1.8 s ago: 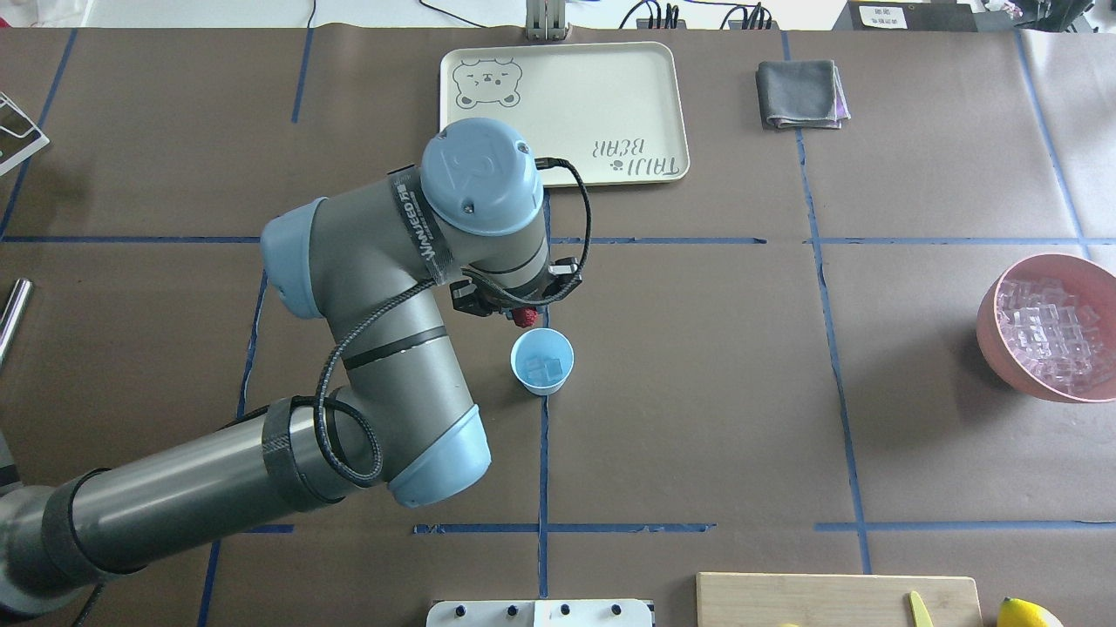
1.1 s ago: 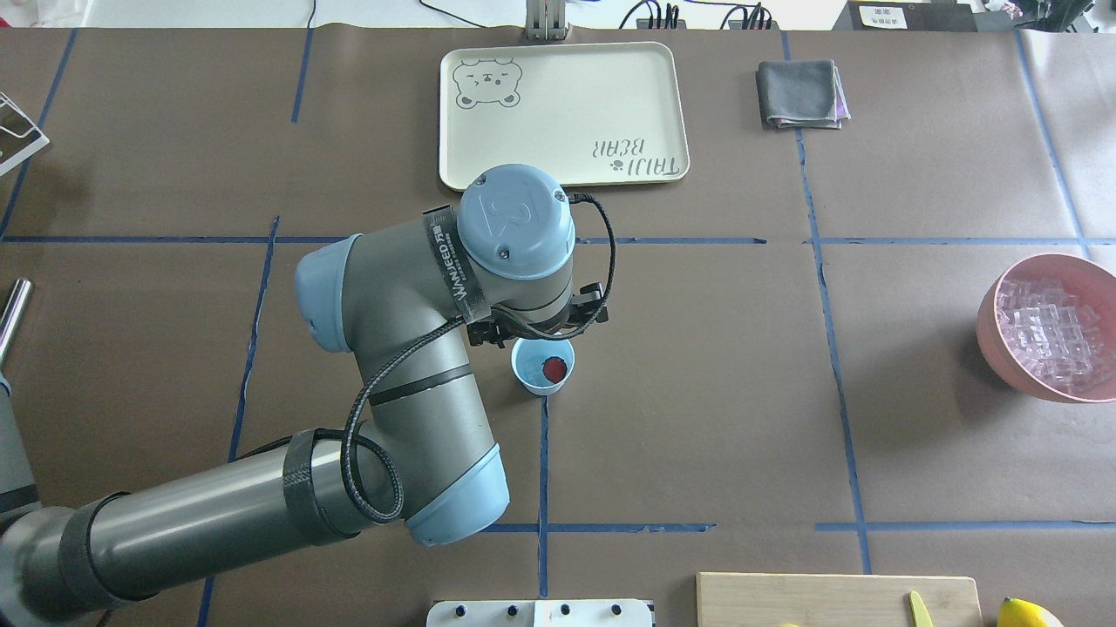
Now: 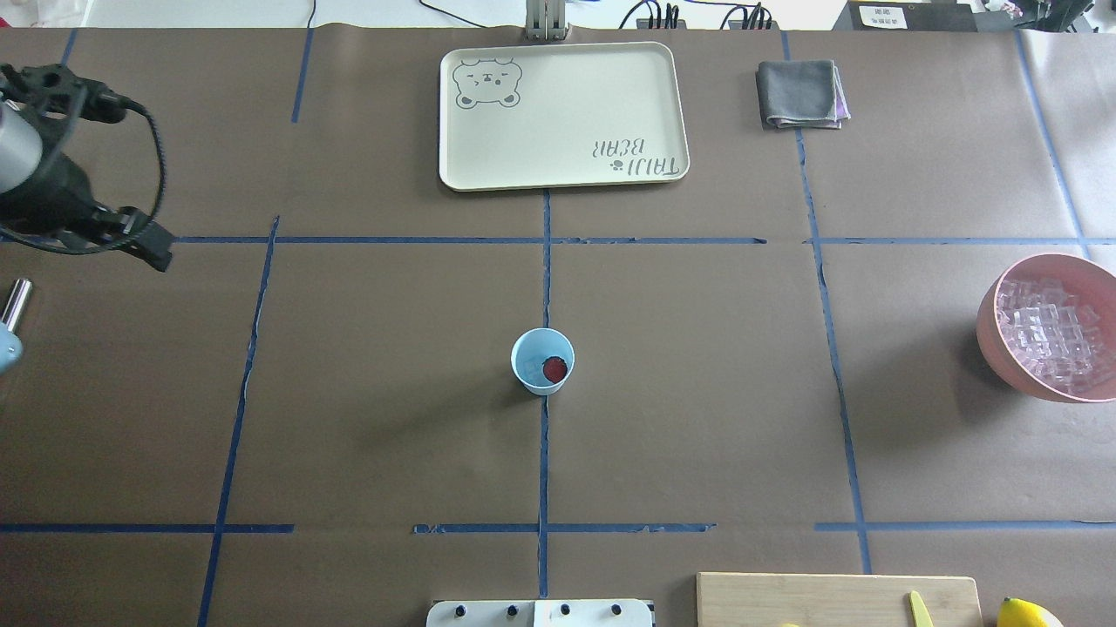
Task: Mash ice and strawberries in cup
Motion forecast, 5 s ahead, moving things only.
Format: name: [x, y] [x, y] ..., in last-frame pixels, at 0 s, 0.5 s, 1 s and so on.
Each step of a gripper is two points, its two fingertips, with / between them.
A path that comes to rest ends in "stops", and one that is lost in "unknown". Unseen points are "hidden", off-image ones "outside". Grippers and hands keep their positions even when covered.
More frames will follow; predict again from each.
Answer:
steel muddler with black tip: [5, 334] [5, 334] [5, 334] [5, 334] [5, 334] [5, 334] [5, 334] [6, 334] [12, 331] [79, 263] [147, 193]
robot's left gripper: [81, 244]/[159, 262] outside outside outside outside/[2, 310] outside/[20, 323] outside/[32, 325] [4, 318]/[24, 321] [22, 301]/[40, 305] [92, 228]/[106, 236] [164, 152]/[177, 161]

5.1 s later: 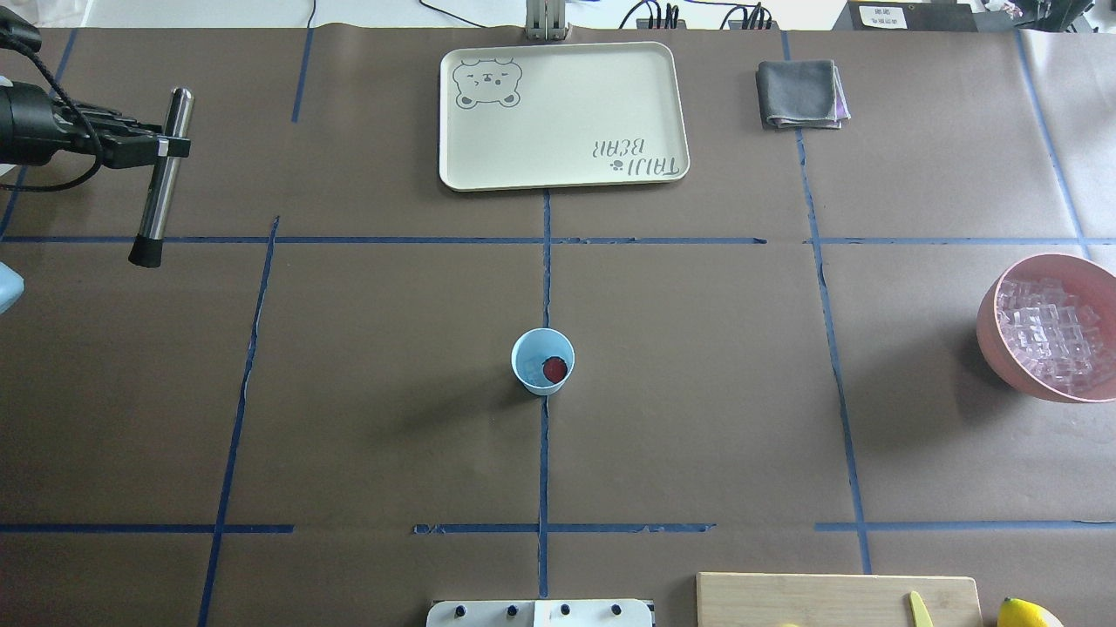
steel muddler with black tip: [162, 178] [219, 148] [459, 274] [544, 326] [570, 327] [566, 327] [558, 330] [554, 321] [558, 290] [548, 256] [458, 215]
robot's left gripper: [179, 136]/[191, 145] [310, 122]/[321, 135] [494, 247]/[505, 266] [567, 298]/[578, 320] [591, 294]/[602, 317] [576, 297]/[586, 319] [561, 305]/[570, 327] [564, 296]/[574, 318] [572, 252]/[584, 274] [571, 210]/[586, 233] [485, 180]/[501, 200]

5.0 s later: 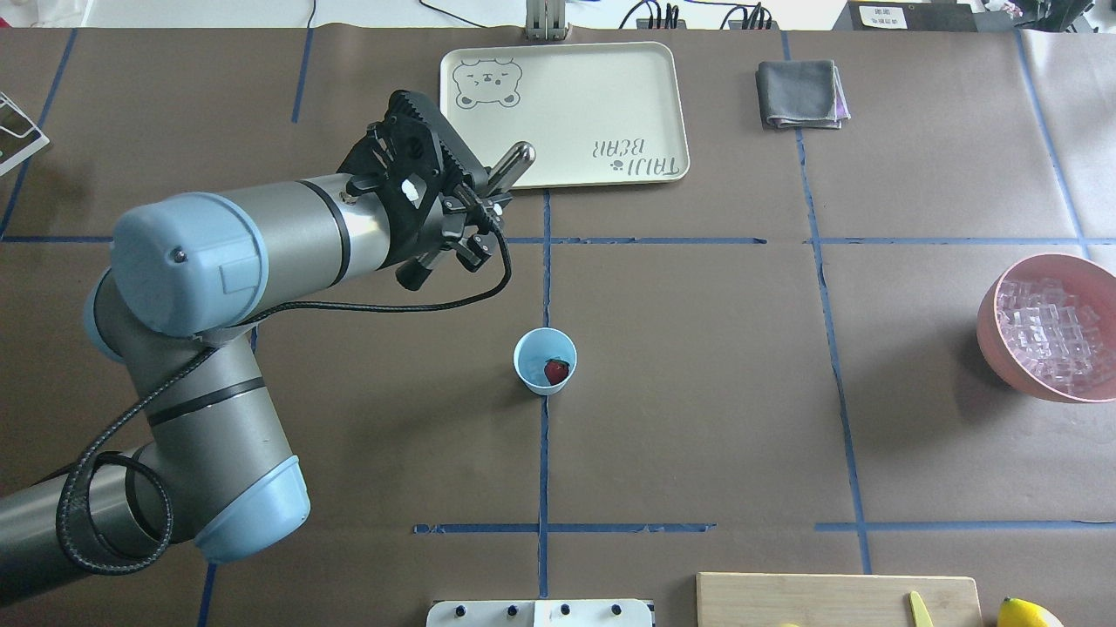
steel muddler with black tip: [464, 216] [363, 195] hidden hidden hidden hidden hidden hidden [5, 335] [10, 348] [10, 348]
robot's left gripper: [491, 180]/[506, 201] [370, 175]/[381, 197] [202, 163]/[209, 186] [10, 142]/[23, 163] outside outside outside outside/[5, 310] outside/[22, 318] outside/[47, 312] outside

